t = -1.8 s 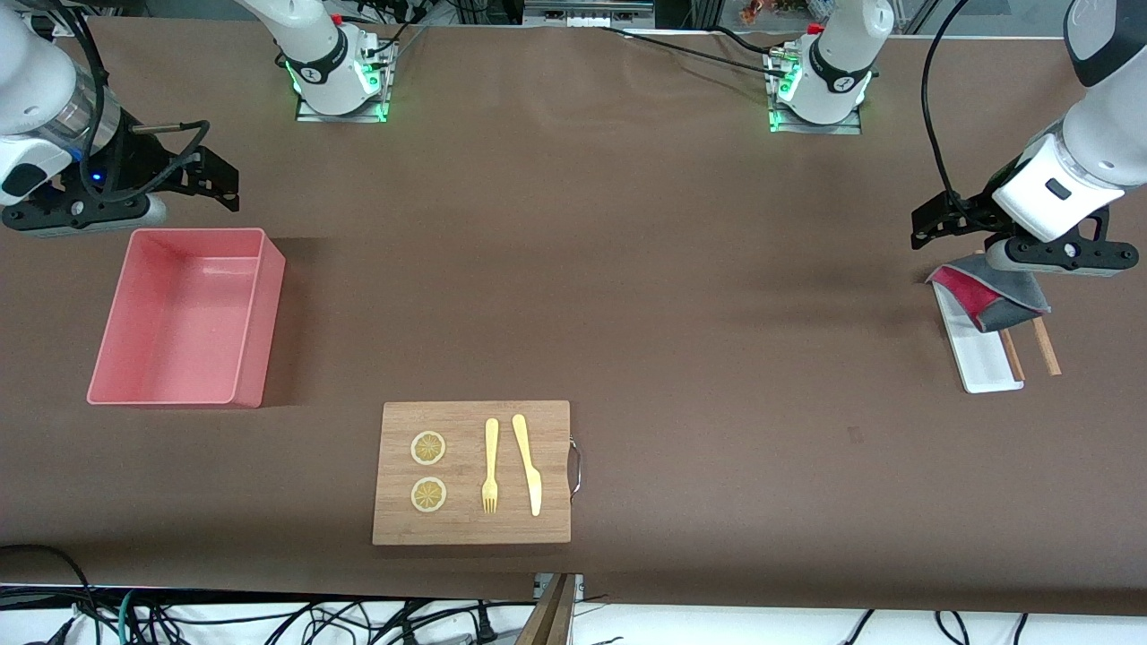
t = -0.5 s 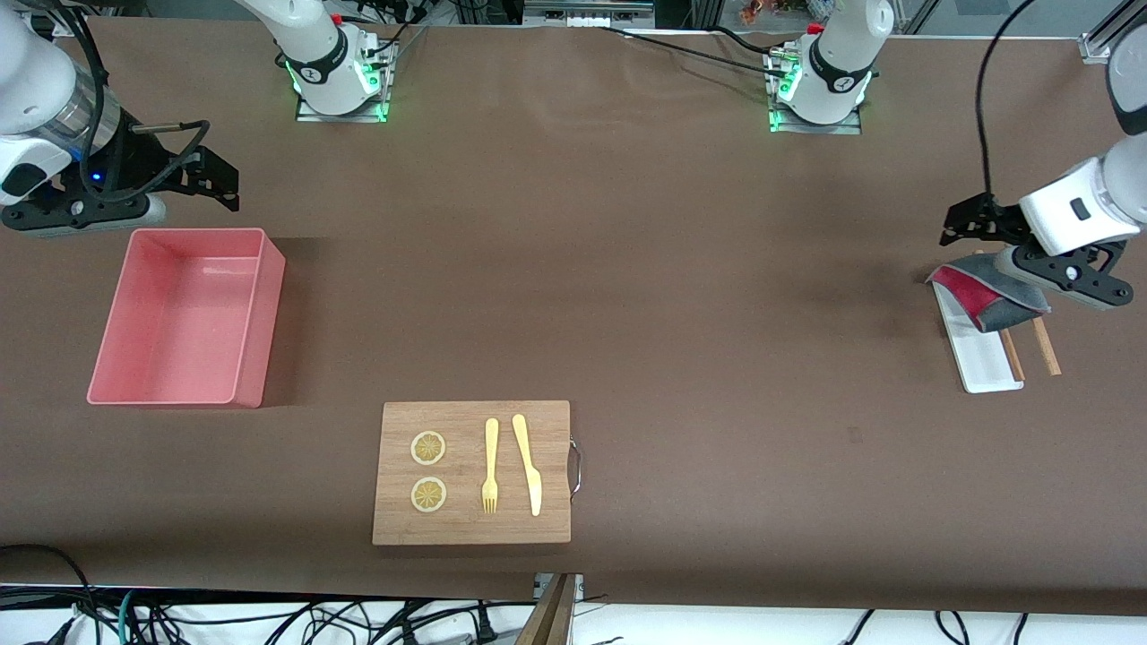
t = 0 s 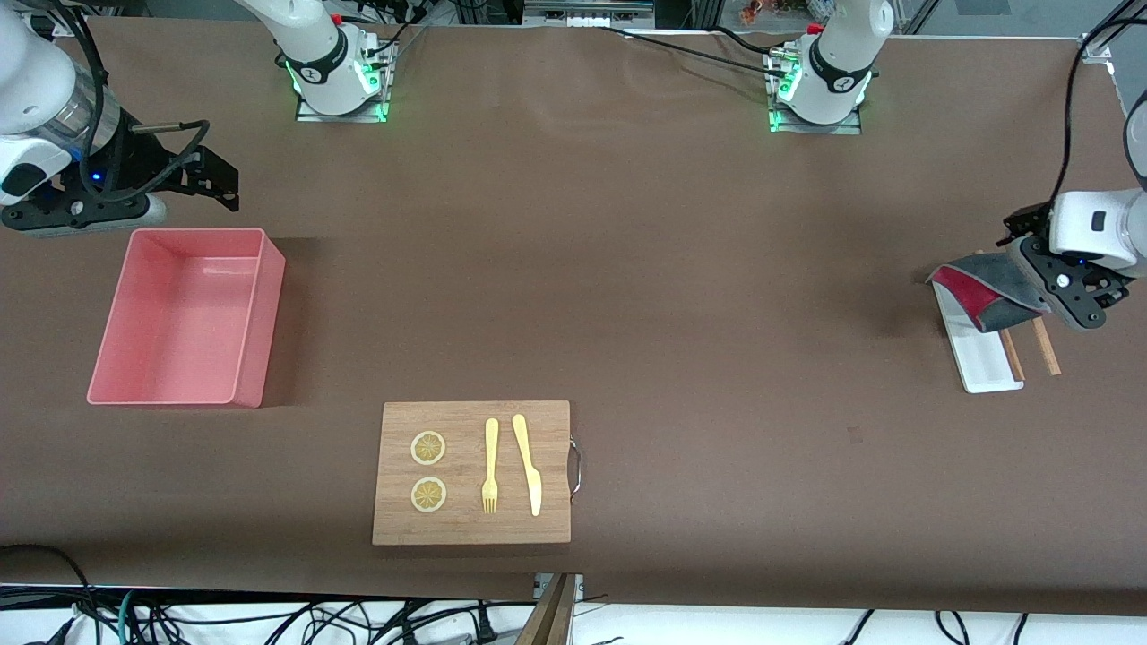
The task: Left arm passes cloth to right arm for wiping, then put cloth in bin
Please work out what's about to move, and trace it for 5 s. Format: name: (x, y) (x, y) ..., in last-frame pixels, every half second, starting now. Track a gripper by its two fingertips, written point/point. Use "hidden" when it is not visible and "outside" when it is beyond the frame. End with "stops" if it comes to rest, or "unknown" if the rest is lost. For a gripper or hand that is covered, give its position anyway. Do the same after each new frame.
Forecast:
grey and red cloth: (989, 290) (989, 290) (989, 290) (989, 290) (989, 290) (989, 290) (986, 310) (957, 322) (860, 291) (762, 261) (698, 253)
robot's left gripper: (1007, 245)/(1047, 296) (1044, 291)/(1062, 345) (1038, 296)/(1046, 325) (1043, 298)/(1048, 325) (1042, 301)/(1046, 325) (1042, 312)/(1042, 313) (1047, 304)/(1047, 305) (1021, 271)/(1021, 272) (918, 237)/(918, 238) (794, 200)/(794, 201) (723, 203)/(723, 203)
robot's right gripper: (161, 214)/(233, 206) (161, 214)/(233, 206) (161, 214)/(233, 206) (160, 214)/(233, 206) (160, 214)/(233, 206) (160, 214)/(233, 206) (160, 214)/(232, 206) (154, 213)/(228, 205) (128, 190)/(205, 182) (179, 190)/(240, 147) (323, 239)/(337, 174)

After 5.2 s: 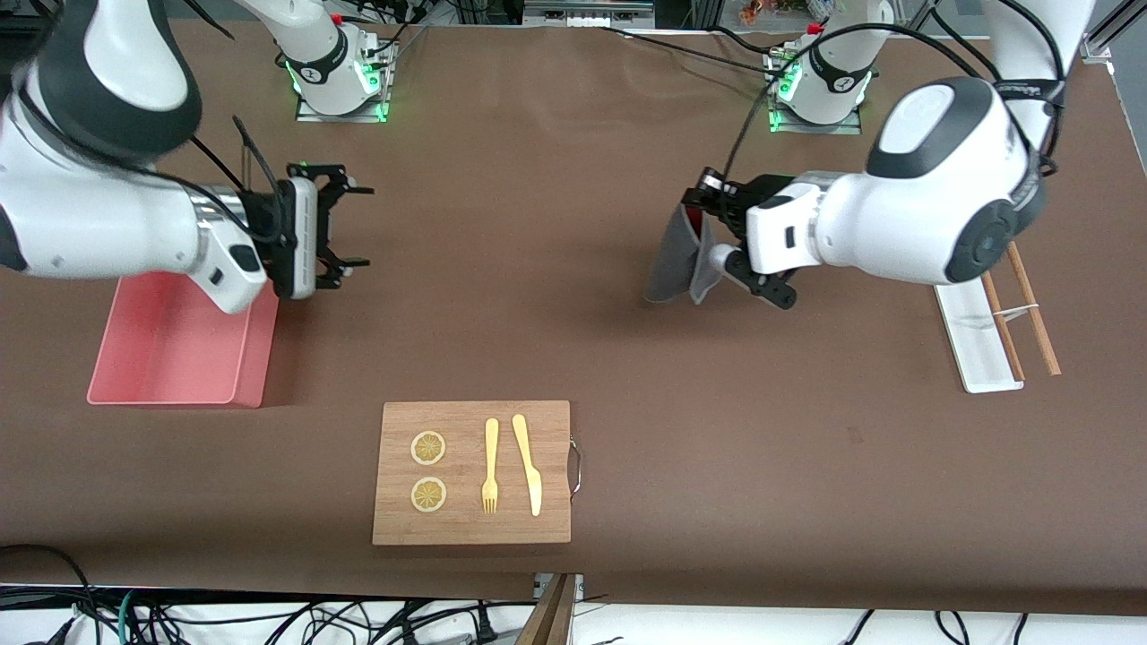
grey and red cloth: (681, 256) (603, 232) (606, 233) (617, 237) (629, 238) (626, 236) (624, 241) (601, 251) (525, 268) (414, 274) (311, 297)
robot's left gripper: (684, 195)/(685, 196) (634, 185)/(634, 186) (631, 184)/(632, 184) (631, 184)/(632, 185) (632, 185)/(633, 185) (632, 185)/(633, 185) (632, 185)/(633, 185) (628, 185)/(640, 187) (636, 186)/(682, 190) (749, 185)/(804, 200) (883, 227)/(940, 252)
robot's right gripper: (367, 260)/(371, 195) (480, 291)/(475, 231) (565, 277)/(561, 219) (607, 266)/(606, 209) (610, 265)/(615, 208) (618, 260)/(622, 218) (618, 246)/(618, 244) (596, 253)/(597, 251) (522, 258)/(523, 256) (405, 258)/(406, 257) (292, 266)/(293, 265)

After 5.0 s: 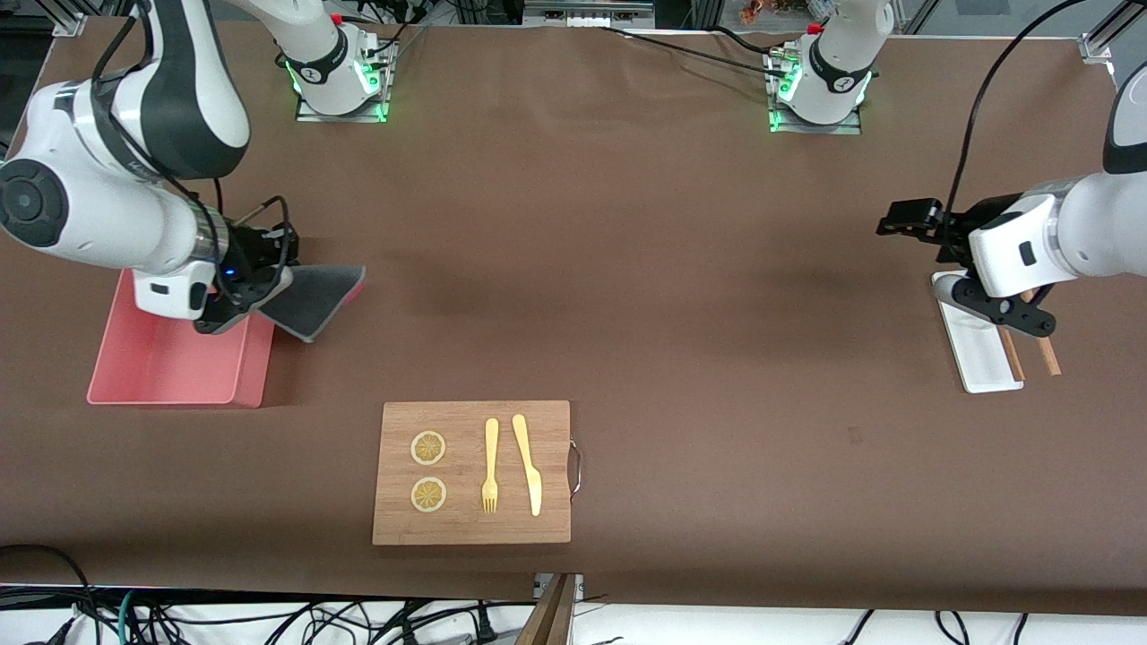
grey and red cloth: (312, 297) (287, 299) (309, 292) (341, 318) (369, 319) (426, 317) (483, 315) (511, 316) (457, 325) (403, 333) (336, 325)
robot's left gripper: (882, 226)/(938, 252) (894, 236)/(962, 257) (911, 238)/(980, 250) (908, 235)/(977, 245) stops
robot's right gripper: (294, 266)/(295, 265) (272, 274)/(274, 273) (295, 294)/(296, 294) (326, 324)/(327, 324) (372, 327)/(373, 327) (446, 318)/(446, 319) (513, 307)/(514, 307) (517, 308)/(519, 309) (464, 323)/(465, 323) (386, 339)/(387, 339) (330, 343)/(331, 343)

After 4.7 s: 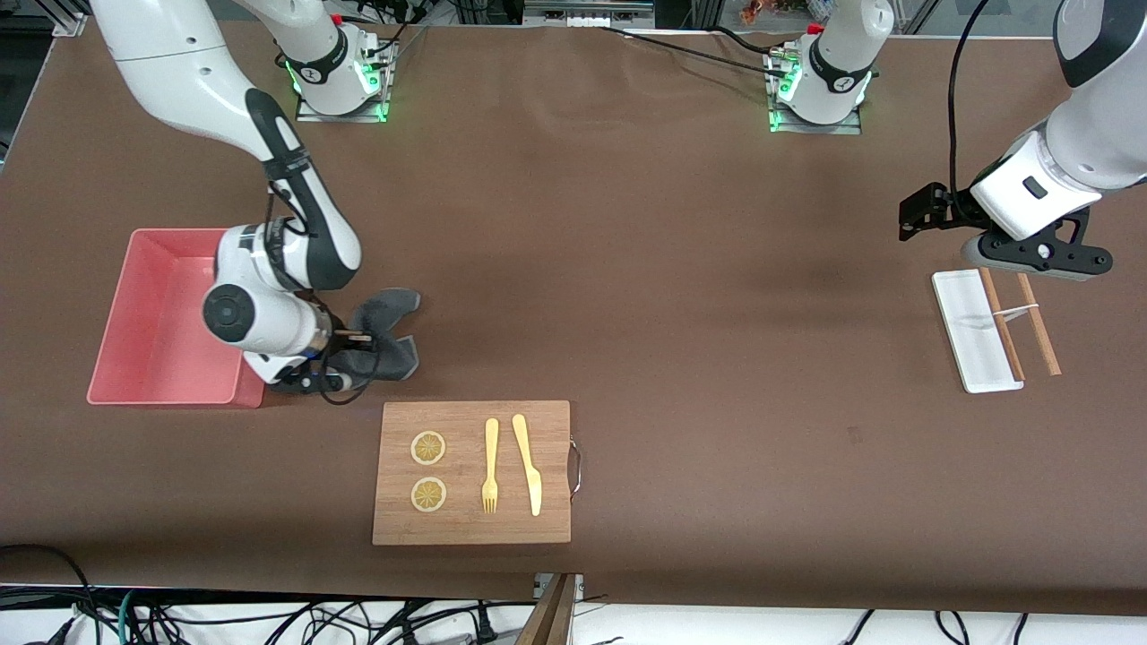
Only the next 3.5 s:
grey and red cloth: (382, 337) (307, 317) (231, 297) (167, 281) (187, 310) (213, 335) stops
robot's right gripper: (356, 344)/(357, 344) (317, 328)/(318, 328) (217, 279)/(219, 279) (144, 267)/(146, 267) (128, 270)/(153, 270) (104, 280)/(167, 277) (135, 246)/(204, 241) (145, 242)/(211, 237)

